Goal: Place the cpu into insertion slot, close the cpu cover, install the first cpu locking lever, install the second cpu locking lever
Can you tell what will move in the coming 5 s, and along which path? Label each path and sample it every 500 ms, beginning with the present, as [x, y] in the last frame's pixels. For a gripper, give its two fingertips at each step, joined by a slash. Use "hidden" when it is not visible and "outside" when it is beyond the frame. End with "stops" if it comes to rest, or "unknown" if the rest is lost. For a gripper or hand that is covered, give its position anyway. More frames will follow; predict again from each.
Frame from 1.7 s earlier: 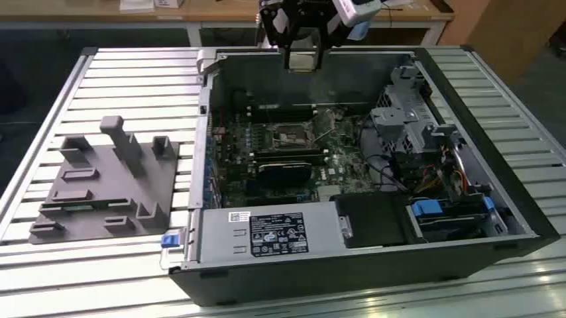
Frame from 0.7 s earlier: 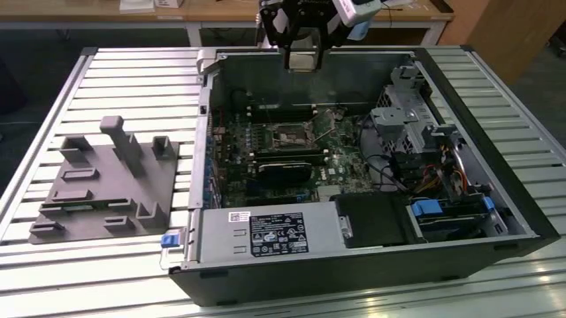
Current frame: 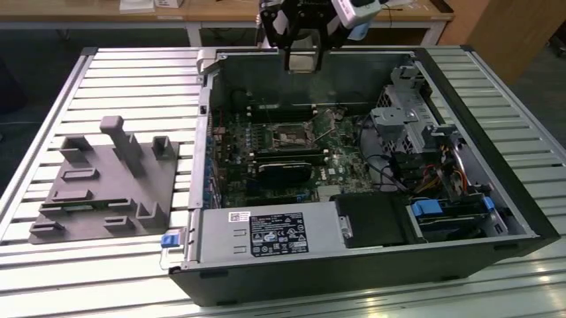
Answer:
silver square CPU: [302, 63] [301, 65] [301, 68] [301, 70] [301, 72] [301, 73] [300, 75] [300, 76] [300, 77] stops
gripper: [314, 77]/[289, 77] [314, 79]/[289, 79] [313, 81]/[288, 81] [313, 83]/[288, 83] [313, 85]/[288, 85] [312, 86]/[288, 86] [312, 87]/[288, 87] [312, 88]/[288, 88] stops

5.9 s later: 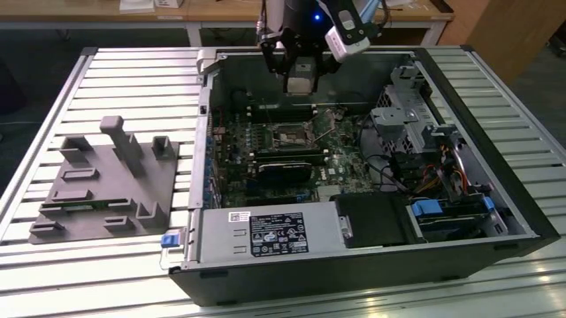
silver square CPU: [299, 86] [299, 89] [298, 92] [298, 95] [298, 97] [298, 100] [297, 103] [297, 106] stops
gripper: [311, 97]/[287, 97] [310, 99]/[287, 100] [310, 102]/[287, 103] [309, 105]/[287, 105] [309, 107]/[286, 108] [309, 110]/[286, 110] [308, 112]/[286, 113] [308, 115]/[286, 115] stops

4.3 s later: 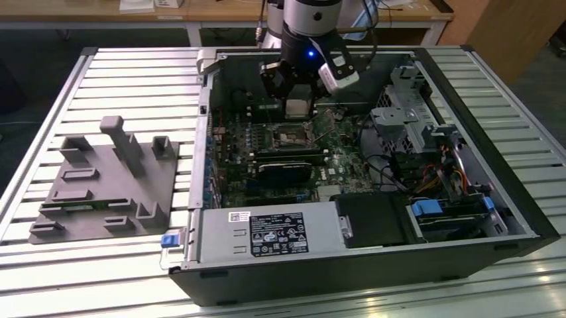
silver square CPU: [297, 108] [297, 108] [299, 110] [300, 112] [299, 115] [298, 119] stops
gripper: [308, 116]/[286, 117] [308, 116]/[286, 117] [310, 118]/[288, 119] [311, 119]/[289, 121] [309, 122]/[288, 123] [309, 125]/[288, 126] [308, 128]/[287, 129] stops

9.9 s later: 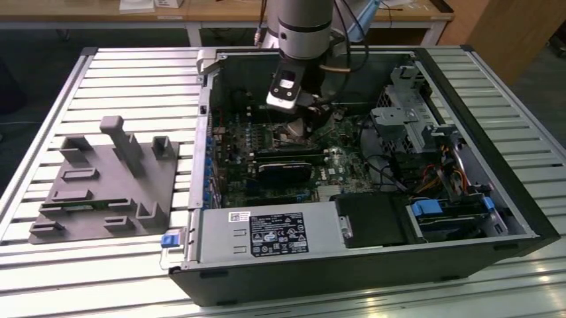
gripper: [307, 141]/[293, 128] [307, 141]/[294, 128] [306, 142]/[295, 128] [305, 143]/[295, 129] [304, 144]/[296, 129] [303, 145]/[297, 129] [302, 145]/[297, 130] [301, 145]/[297, 129] stops

